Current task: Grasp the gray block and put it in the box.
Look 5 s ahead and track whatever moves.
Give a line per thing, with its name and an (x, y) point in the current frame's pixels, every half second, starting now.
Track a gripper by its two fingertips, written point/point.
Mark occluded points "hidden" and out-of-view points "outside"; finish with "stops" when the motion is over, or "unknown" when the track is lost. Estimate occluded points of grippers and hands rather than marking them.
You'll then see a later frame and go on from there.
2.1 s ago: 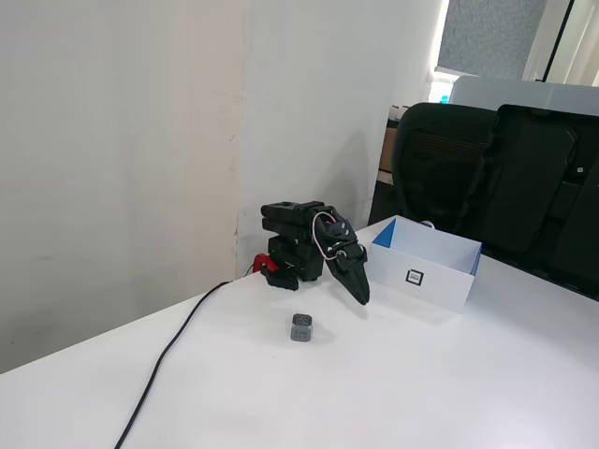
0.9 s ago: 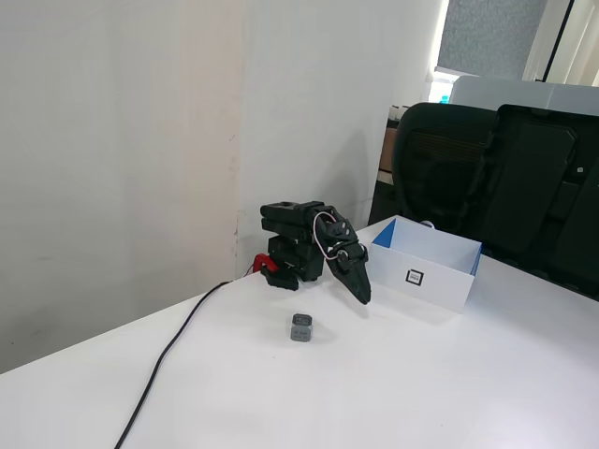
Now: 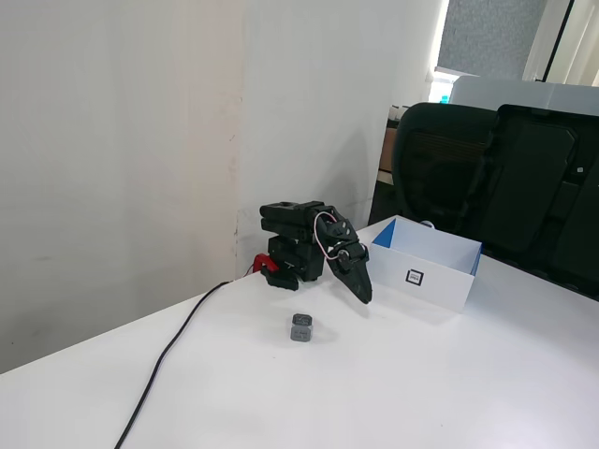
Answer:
black robot gripper: (366, 304)/(370, 300) (360, 306)/(363, 303) (342, 311)/(343, 309) (345, 293)/(347, 290) (343, 283)/(346, 280) (318, 284)/(334, 286) (320, 297)/(340, 293) (315, 312)/(340, 304) (299, 311)/(331, 304) (288, 311)/(325, 306) (281, 313)/(320, 309)

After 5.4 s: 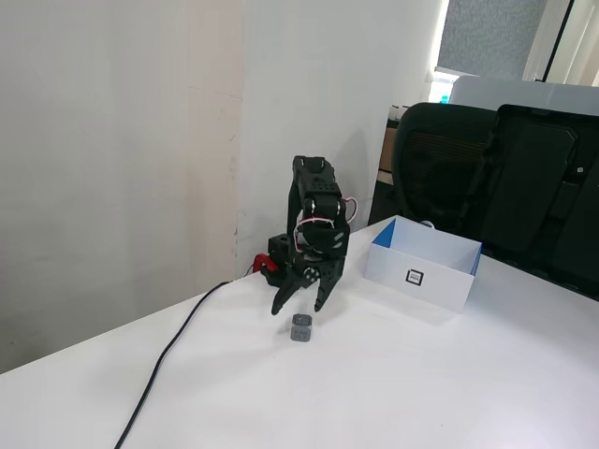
gray block: (301, 327) (301, 327) (301, 327) (301, 327) (301, 327) (300, 327) (296, 327) (290, 326) (284, 325) (287, 320) (295, 313)
black robot gripper: (274, 314)/(316, 311) (272, 320)/(315, 317) (268, 322)/(312, 319) (270, 322)/(314, 320) (271, 328)/(316, 327) (270, 331)/(315, 330) (263, 327)/(308, 327) (266, 326)/(301, 324) (269, 325)/(295, 322) (276, 321)/(297, 316) (285, 314)/(306, 308)

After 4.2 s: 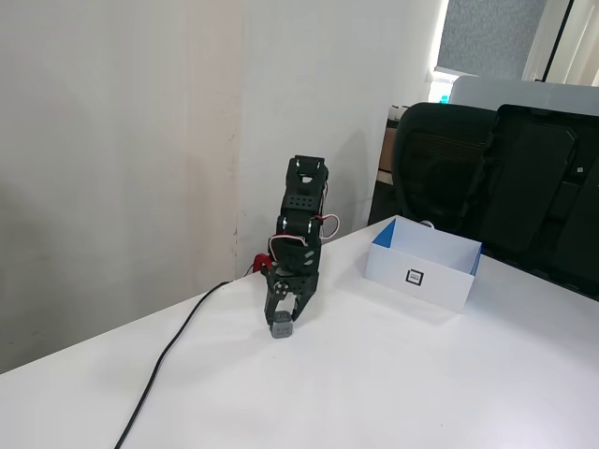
gray block: (282, 325) (290, 318) (298, 311) (312, 302) (353, 288) (394, 264) (419, 238) (433, 219) (433, 224) (422, 247) (410, 254)
black robot gripper: (271, 325)/(292, 321) (280, 318)/(301, 313) (289, 312)/(309, 305) (305, 304)/(324, 295) (350, 292)/(360, 281) (396, 266)/(398, 258) (425, 239)/(420, 234) (442, 220)/(430, 216) (441, 224)/(427, 221) (457, 215)/(425, 224) (441, 224)/(427, 224)

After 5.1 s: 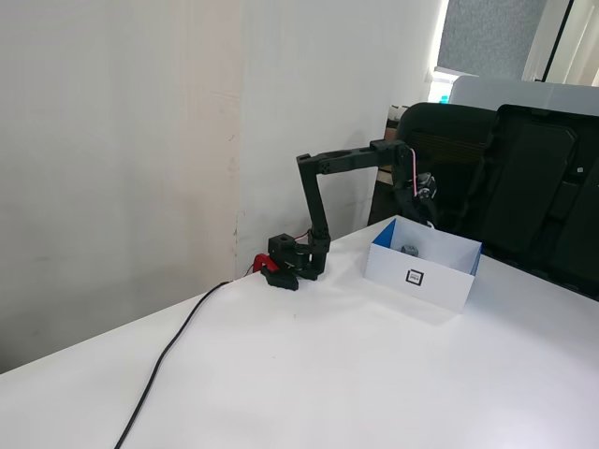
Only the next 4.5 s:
black robot gripper: (435, 227)/(428, 224) (431, 223)/(425, 221) (416, 237)/(411, 237) (401, 252)/(396, 254) (390, 266)/(385, 269) (385, 278)/(380, 281) (379, 289)/(375, 293) stops

